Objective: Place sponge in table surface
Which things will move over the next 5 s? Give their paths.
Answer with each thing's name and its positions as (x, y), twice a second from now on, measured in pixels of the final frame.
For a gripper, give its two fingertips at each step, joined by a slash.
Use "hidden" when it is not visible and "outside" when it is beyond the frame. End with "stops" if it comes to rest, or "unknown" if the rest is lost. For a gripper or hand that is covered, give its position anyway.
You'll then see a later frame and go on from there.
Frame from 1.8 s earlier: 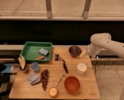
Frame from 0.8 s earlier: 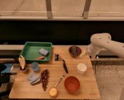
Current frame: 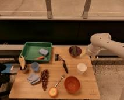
robot's right gripper: (81, 57)/(93, 59) (81, 57)/(93, 59) (73, 54)/(84, 55) (60, 51)/(70, 50) (54, 50)/(64, 49) (51, 50)/(61, 49) (44, 50)/(53, 47) (42, 50)/(51, 46) (42, 50)/(51, 47) (39, 50)/(48, 46) (36, 50)/(45, 45)

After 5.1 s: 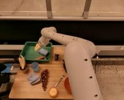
blue sponge: (44, 52) (44, 52) (44, 52) (44, 52) (44, 52) (42, 53) (43, 52) (43, 49) (44, 48) (48, 50) (52, 56)
robot's right gripper: (37, 50)/(45, 45) (38, 52)/(45, 48) (39, 55)/(47, 50) (40, 56)/(47, 51) (41, 55)/(46, 52) (43, 54)/(44, 53) (44, 53)/(45, 52) (44, 48)/(44, 48) (44, 48)/(44, 47) (50, 50)/(51, 50) (52, 55)/(53, 55)

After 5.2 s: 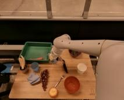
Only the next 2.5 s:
blue sponge: (53, 59) (55, 65) (56, 67) (55, 66) (53, 70) (53, 70)
robot's right gripper: (53, 58)/(54, 58) (56, 64)/(57, 63) (53, 67)/(60, 65) (51, 65)/(61, 62) (50, 64)/(59, 61) (52, 58)/(62, 55)

